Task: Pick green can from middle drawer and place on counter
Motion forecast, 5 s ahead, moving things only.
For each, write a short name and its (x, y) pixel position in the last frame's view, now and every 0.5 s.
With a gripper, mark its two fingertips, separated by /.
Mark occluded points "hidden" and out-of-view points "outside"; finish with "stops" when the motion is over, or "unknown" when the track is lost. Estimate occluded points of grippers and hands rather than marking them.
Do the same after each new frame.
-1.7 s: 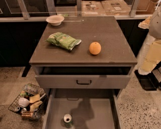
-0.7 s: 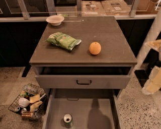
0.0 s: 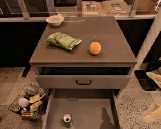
robot gripper: (147, 73)/(142, 119) (141, 76)/(138, 123) (139, 77)/(137, 125) (123, 81)/(118, 124) (108, 87)/(103, 126) (98, 92)/(94, 128) (94, 94)/(91, 128) (83, 97)/(81, 128) (78, 98)/(77, 128) (74, 100)/(74, 128) (73, 102)/(73, 128)

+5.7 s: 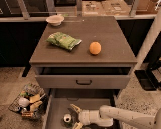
green soda can: (68, 121) (68, 121) (68, 121) (68, 121) (68, 121) (69, 122) (70, 123) (73, 121) (76, 116) (76, 112) (78, 108)
robot gripper: (71, 105)/(71, 128) (66, 111)/(66, 128) (66, 113)/(64, 126) (66, 113)/(64, 126) (65, 114)/(64, 126) (66, 114)/(64, 127) (68, 115)/(66, 128) (71, 112)/(68, 127) (73, 107)/(70, 122) (74, 103)/(70, 118) (76, 98)/(70, 114)

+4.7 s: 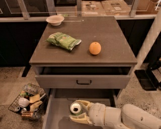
green soda can: (76, 111) (78, 107) (82, 101) (90, 95) (98, 83) (106, 68) (113, 53) (112, 50) (119, 37) (126, 22) (125, 14)
robot gripper: (75, 101)/(69, 117) (77, 97)/(71, 112) (81, 90)/(74, 105) (90, 82)/(80, 97) (99, 71)/(88, 85) (110, 56)/(95, 68) (119, 41)/(102, 52) (119, 39)/(101, 49) (126, 26)/(109, 36) (133, 12)/(116, 21) (130, 5)/(116, 11)

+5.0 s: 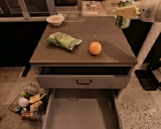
green soda can: (125, 14) (114, 10) (110, 10) (109, 10) (108, 12) (107, 15) (106, 18) (104, 22) (103, 23) (102, 23) (101, 24)
robot gripper: (130, 5)/(116, 11) (118, 2)/(106, 7) (114, 2)/(103, 7) (112, 3)/(103, 7) (110, 5)/(102, 10) (108, 9)/(102, 13) (106, 12)/(100, 16) (104, 16)/(98, 20) (103, 17)/(97, 21) (102, 17)/(97, 21) (102, 17)/(96, 22)

